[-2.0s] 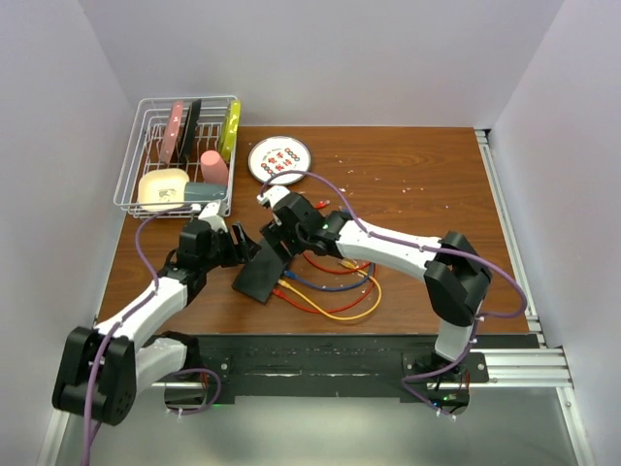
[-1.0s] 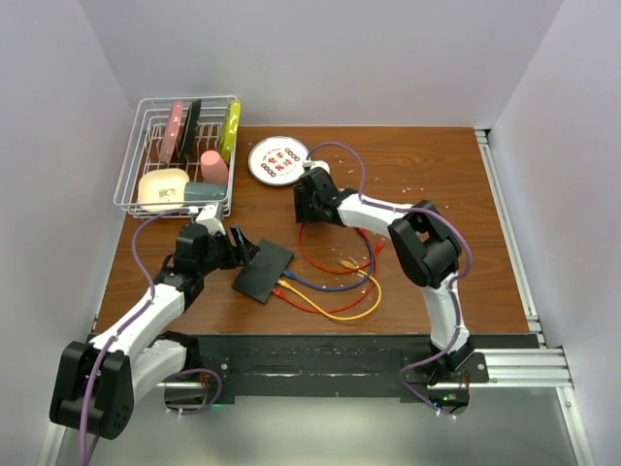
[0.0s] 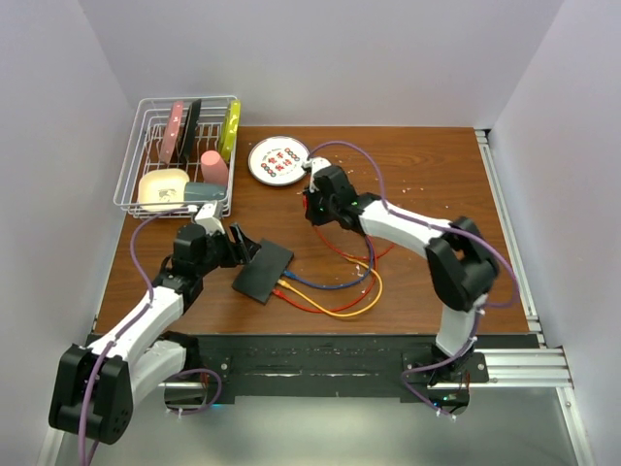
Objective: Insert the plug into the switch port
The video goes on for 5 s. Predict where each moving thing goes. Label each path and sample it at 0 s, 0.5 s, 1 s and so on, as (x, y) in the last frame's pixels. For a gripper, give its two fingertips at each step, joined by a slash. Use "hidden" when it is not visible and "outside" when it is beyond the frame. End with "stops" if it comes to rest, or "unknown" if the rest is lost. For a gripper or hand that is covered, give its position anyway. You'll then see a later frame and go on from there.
red ethernet cable: (343, 242) (339, 257) (332, 261) (330, 264) (330, 264) (330, 263) (328, 260) stops
robot's left gripper: (242, 246)/(259, 245) (259, 241)/(271, 242) (271, 241)/(279, 241) (278, 241)/(280, 242) (278, 243)/(283, 244) (280, 242)/(280, 242) (272, 240)/(272, 240) (266, 240)/(266, 240) (266, 240)/(267, 240) (266, 240)/(267, 240) (257, 244)/(272, 239)
robot's right gripper: (308, 216)/(308, 216) (306, 250)/(306, 250) (297, 258)/(297, 258) (291, 270)/(291, 270) (290, 267)/(290, 267) (287, 269)/(293, 260) (275, 259)/(290, 243) (268, 258)/(281, 247) (265, 256)/(274, 247) (268, 253)/(271, 251) (271, 251)/(271, 251)

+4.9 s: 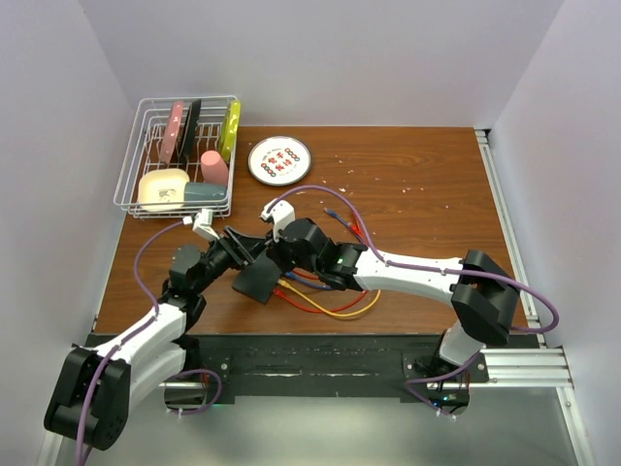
red ethernet cable: (326, 258) (328, 257) (341, 253) (343, 255) (339, 262) stops
robot's left gripper: (262, 242)/(270, 239) (248, 245)/(267, 239) (242, 245)/(264, 239) (238, 253)/(261, 246) (245, 254)/(268, 250) (252, 254)/(271, 251) stops
robot's right gripper: (270, 251)/(270, 251) (276, 251)/(276, 251) (311, 240)/(311, 240) (318, 253)/(318, 253) (313, 269)/(313, 269) (308, 274)/(308, 274) (306, 273)/(306, 273) (302, 272)/(302, 272) stops

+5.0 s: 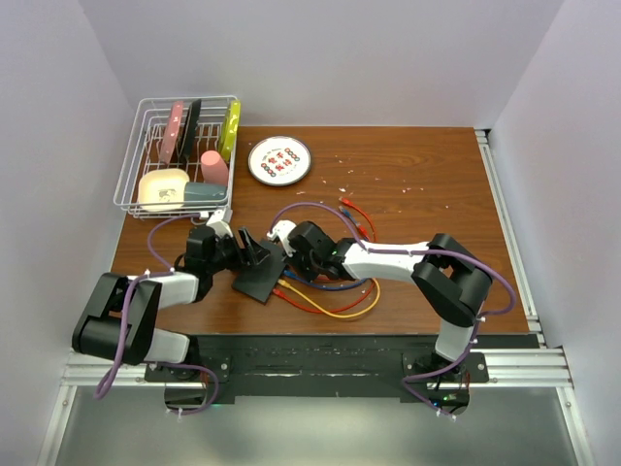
robot's left gripper: (252, 254)/(268, 251) (256, 246)/(270, 244) (258, 245)/(268, 244) (258, 246)/(267, 245) (258, 247)/(266, 246) (257, 246)/(264, 245) (257, 245)/(264, 245) stops
robot's right gripper: (299, 271)/(299, 271) (298, 269)/(298, 269) (297, 270)/(297, 270) (297, 269)/(297, 269) (296, 269)/(296, 269) (294, 268)/(294, 268) (293, 267)/(293, 267) (292, 266)/(292, 266) (292, 265)/(292, 265) stops

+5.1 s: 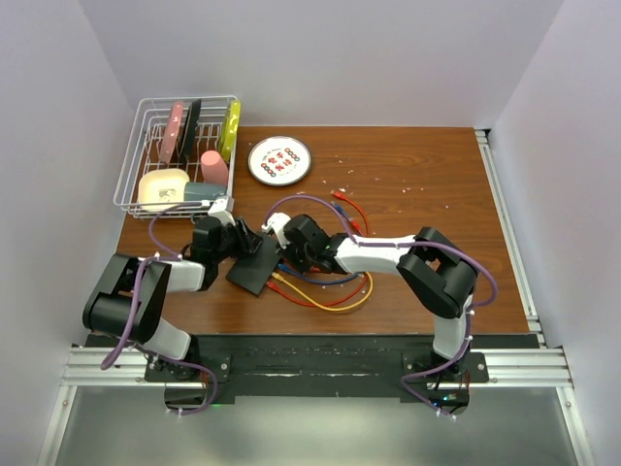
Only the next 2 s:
robot's left gripper: (255, 241)/(263, 240) (249, 249)/(265, 247) (218, 224)/(246, 223) stops
robot's right gripper: (290, 261)/(290, 261) (277, 255)/(284, 247) (265, 227)/(291, 203) (288, 227)/(316, 204) (301, 222)/(332, 204)

